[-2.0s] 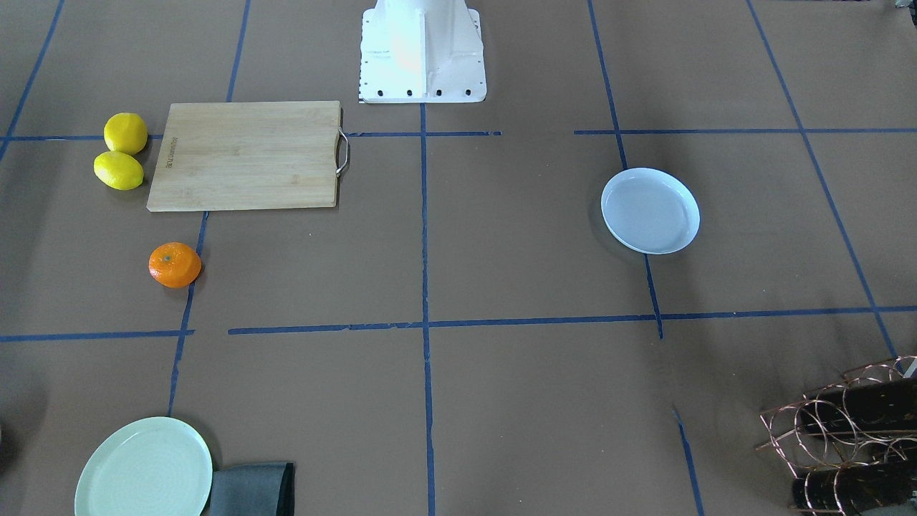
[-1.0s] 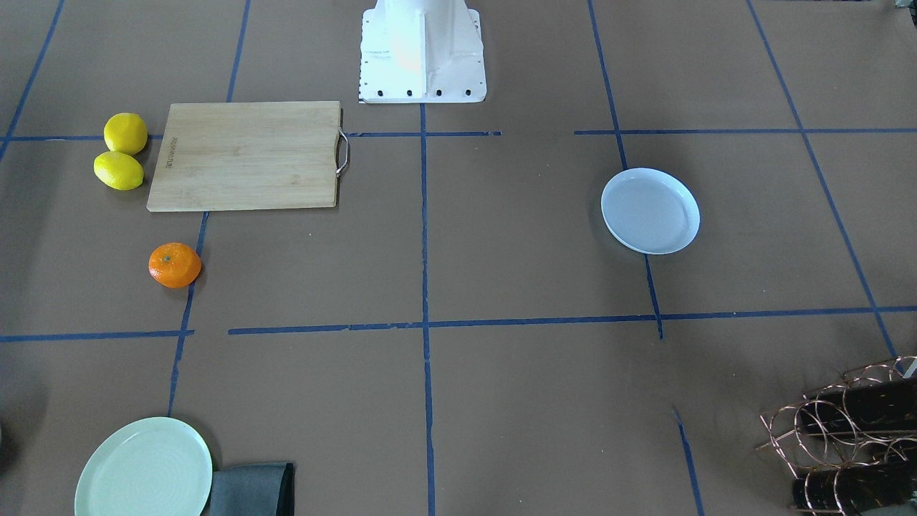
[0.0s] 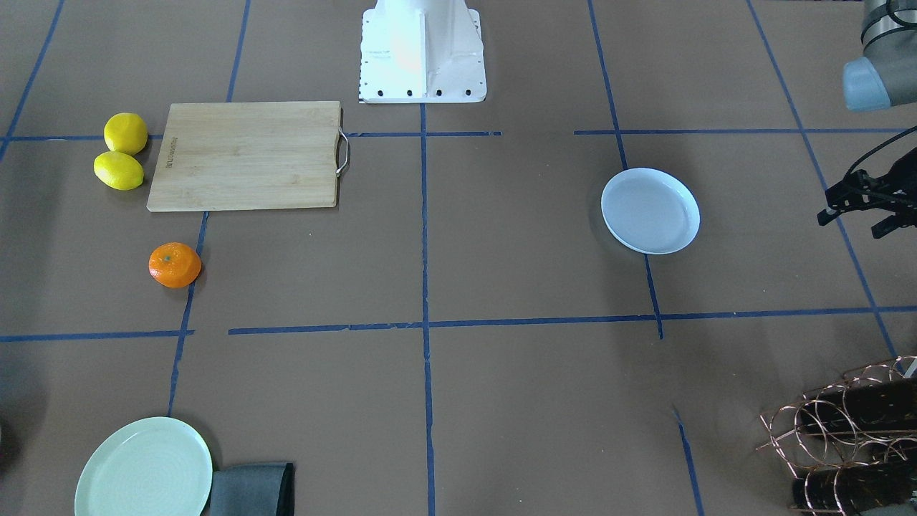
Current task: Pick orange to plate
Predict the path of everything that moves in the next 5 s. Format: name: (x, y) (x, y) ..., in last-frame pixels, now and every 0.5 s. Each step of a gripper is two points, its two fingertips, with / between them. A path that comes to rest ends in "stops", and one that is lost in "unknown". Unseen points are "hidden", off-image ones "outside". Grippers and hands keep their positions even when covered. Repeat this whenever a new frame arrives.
light blue plate: (651, 211) (651, 211) (651, 211) (651, 211) (649, 215) (652, 197) (590, 211) (506, 237) (464, 243) (435, 241) (423, 243)
robot's left gripper: (831, 226)/(783, 218) (751, 212)/(708, 212) (722, 211)/(682, 214) (712, 210)/(678, 214) (692, 213)/(690, 213) (697, 190)/(696, 190) (665, 210)/(664, 211) (552, 229)/(551, 229) (498, 232)/(497, 232) (480, 227)/(479, 227) (481, 224)/(471, 227)
robot's right gripper: outside outside outside outside outside outside outside outside (59, 227)/(3, 232) (109, 231)/(54, 236) (129, 236)/(73, 240)

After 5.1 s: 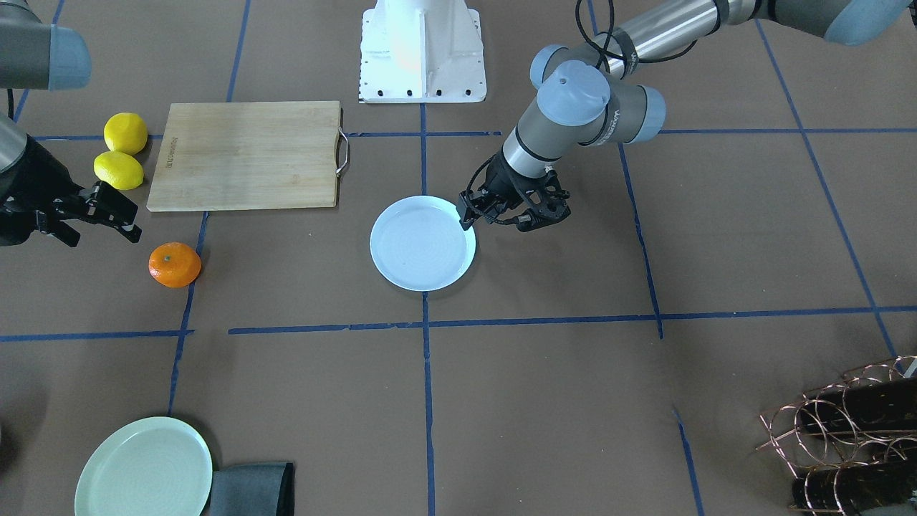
orange: (175, 265) (175, 265) (175, 265) (175, 265) (175, 265) (175, 265) (205, 256) (244, 245) (283, 234) (348, 236) (412, 240)
robot's left gripper: (484, 224)/(470, 228) (514, 213)/(473, 222) (547, 232)/(505, 242) (579, 246)/(538, 259) (590, 247)/(549, 261) (608, 254)/(567, 268) (653, 266)/(607, 275) (760, 278)/(707, 282) (891, 258)/(826, 250) outside/(893, 219) outside
robot's right gripper: (135, 238)/(78, 242) (171, 245)/(114, 249) (191, 265)/(136, 270) (202, 272)/(148, 278) (200, 272)/(147, 277) (203, 266)/(151, 270) (204, 263)/(161, 268) (222, 250)/(179, 257) (306, 231)/(263, 238) (387, 231)/(346, 236) (432, 239)/(393, 243)

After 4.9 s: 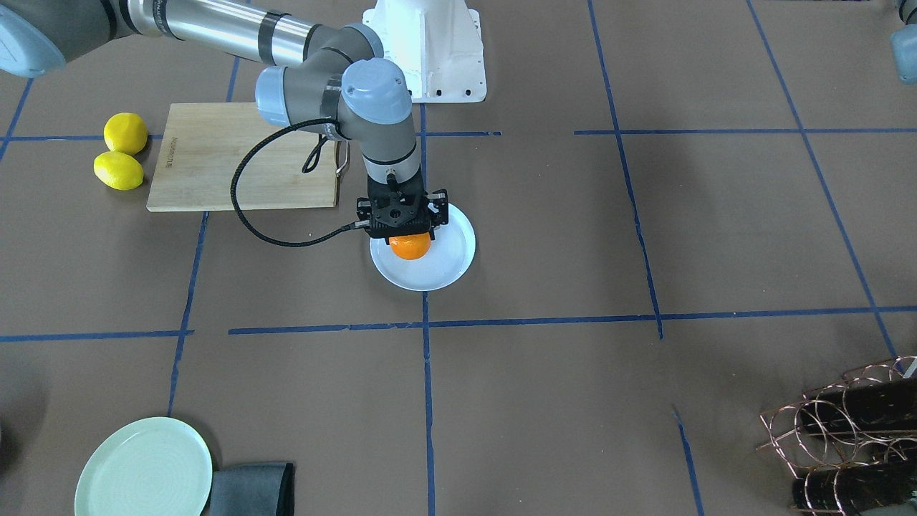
robot's right gripper: (430, 239)/(390, 243) (442, 243)/(399, 247) (447, 235)/(396, 240) (383, 211)/(325, 214) (240, 215)/(175, 225) (71, 230)/(0, 246) outside outside outside stops

